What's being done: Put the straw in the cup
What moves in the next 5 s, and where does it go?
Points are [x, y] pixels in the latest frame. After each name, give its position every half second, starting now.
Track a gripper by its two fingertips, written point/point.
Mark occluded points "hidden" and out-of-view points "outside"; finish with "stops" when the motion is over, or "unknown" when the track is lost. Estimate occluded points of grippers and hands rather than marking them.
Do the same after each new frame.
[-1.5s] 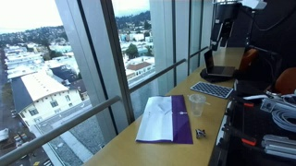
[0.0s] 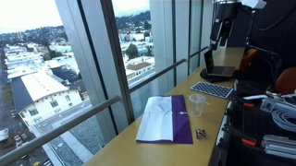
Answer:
gripper: [222, 46]/[214, 50] [222, 46]/[214, 50] [222, 46]/[214, 50] [222, 46]/[214, 50] [222, 46]/[214, 50] [222, 46]/[214, 50] [222, 47]/[215, 51] [221, 48]/[215, 51] [207, 53]/[200, 56] [198, 68]/[192, 72] [198, 81]/[192, 85]

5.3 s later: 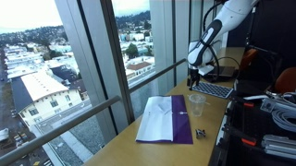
clear plastic straw: [198, 100] [198, 100] [198, 100] [198, 100] [199, 99] [200, 94] [200, 84] [203, 75] [213, 77] [220, 82] [218, 82]
gripper: [197, 86]/[191, 90] [196, 94]/[190, 98] [201, 97]/[194, 102] [200, 97]/[196, 100] [199, 98]/[198, 98] [199, 96]/[199, 96] [197, 83]/[197, 83] [199, 75]/[199, 75] [211, 79]/[211, 79] [219, 84]/[218, 84] [216, 83]/[215, 83]

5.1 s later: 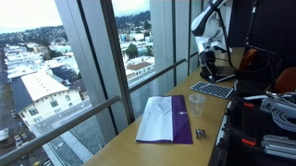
clear plastic straw: [217, 83] [213, 87] [215, 87] [215, 87] [215, 88] [214, 89] stops
gripper: [215, 83]/[215, 83] [211, 88]/[211, 88] [214, 90]/[214, 90] [212, 88]/[212, 88] [209, 90]/[209, 90] [211, 91]/[211, 91] [213, 90]/[213, 90] [213, 89]/[213, 89] [212, 90]/[212, 90] stops

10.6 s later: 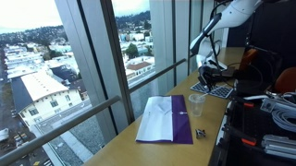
gripper: [210, 93]/[209, 93] [211, 93]/[205, 90] [211, 94]/[201, 88] [216, 98]/[206, 93] [222, 96]/[213, 91] [229, 96]/[221, 91] [240, 86]/[238, 84] [237, 70]/[243, 70] [227, 67]/[237, 71] [209, 72]/[218, 79] [208, 72]/[218, 79]

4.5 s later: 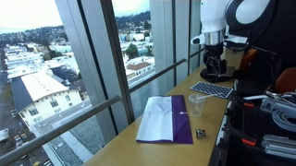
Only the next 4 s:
clear plastic straw: [207, 96] [207, 96] [207, 96] [207, 96] [207, 96] [207, 96] [206, 96] [203, 95] [200, 95]
gripper: [209, 72]/[219, 79] [207, 72]/[217, 79] [204, 77]/[216, 85] [211, 83]/[226, 90] [211, 82]/[225, 89] [209, 87]/[224, 95] [207, 88]/[221, 95] [201, 84]/[214, 91] [194, 76]/[206, 84]

